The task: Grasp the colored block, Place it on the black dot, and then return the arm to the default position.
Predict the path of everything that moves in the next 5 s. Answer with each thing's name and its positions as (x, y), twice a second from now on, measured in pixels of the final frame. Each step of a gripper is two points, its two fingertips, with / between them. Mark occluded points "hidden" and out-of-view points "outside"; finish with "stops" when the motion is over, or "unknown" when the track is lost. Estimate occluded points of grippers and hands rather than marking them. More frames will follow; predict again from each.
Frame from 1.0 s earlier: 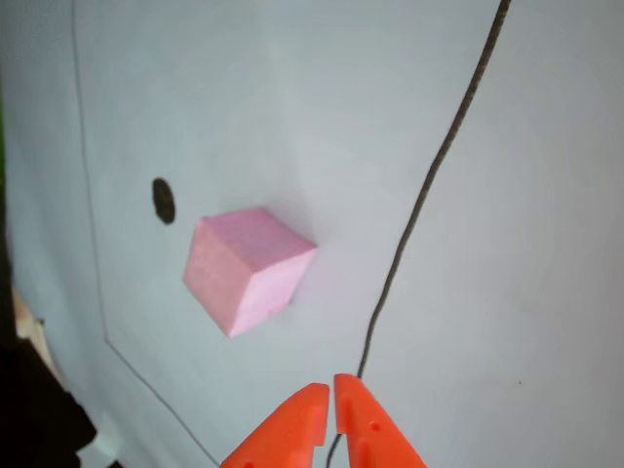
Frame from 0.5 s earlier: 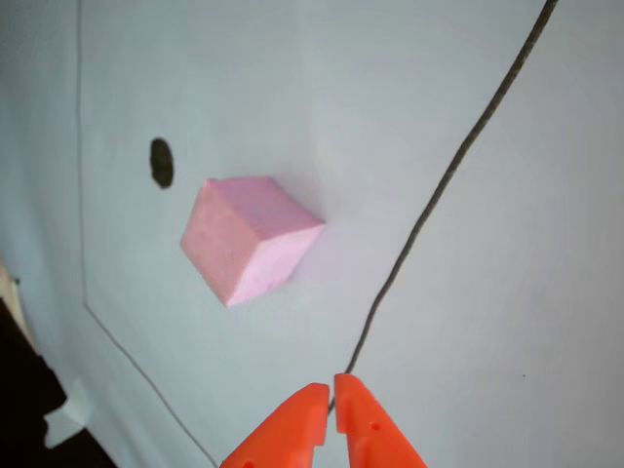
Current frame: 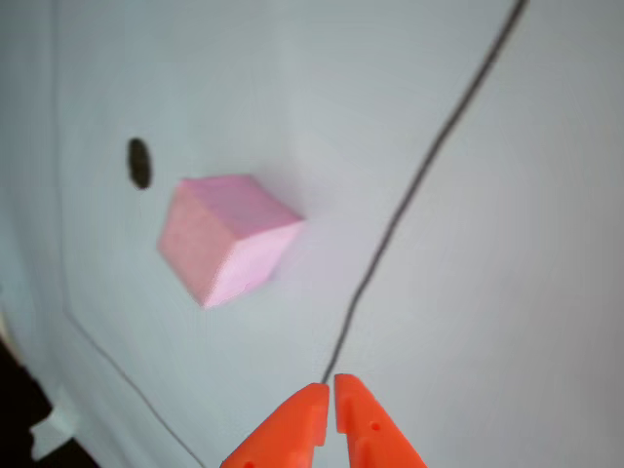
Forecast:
pink foam block: (227, 238) (270, 263) (329, 302) (324, 261) (341, 278) (297, 302) (238, 333) (213, 386) (194, 411) (230, 410) (266, 409)
orange gripper: (323, 385)/(343, 375) (324, 384)/(343, 375) (324, 384)/(343, 375) (324, 384)/(343, 375) (318, 383)/(343, 375) (66, 392)/(343, 374) (40, 400)/(343, 375) (40, 400)/(343, 375) (105, 384)/(344, 375) (152, 380)/(347, 376) (199, 376)/(350, 376)

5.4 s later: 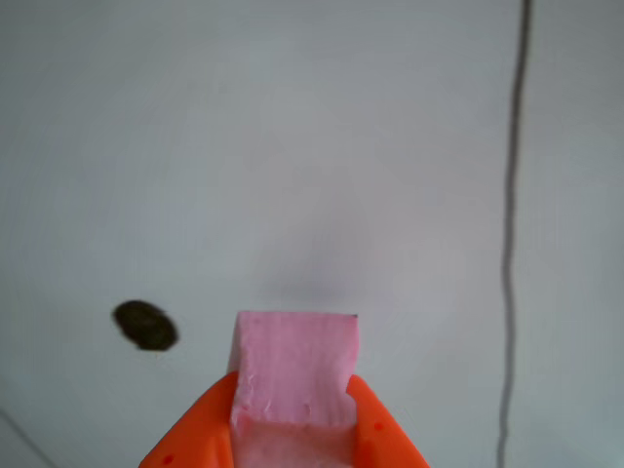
pink foam block: (294, 408) (294, 408) (294, 408) (294, 408) (294, 408) (285, 412) (270, 421) (265, 393) (292, 245) (281, 196) (203, 204)
orange gripper: (237, 372)/(352, 376) (237, 372)/(352, 376) (237, 372)/(352, 376) (237, 372)/(352, 376) (237, 372)/(352, 377) (214, 374)/(351, 377) (176, 377)/(349, 377) (139, 380)/(346, 377) (146, 381)/(343, 374) (287, 377)/(343, 375) (309, 382)/(343, 375)

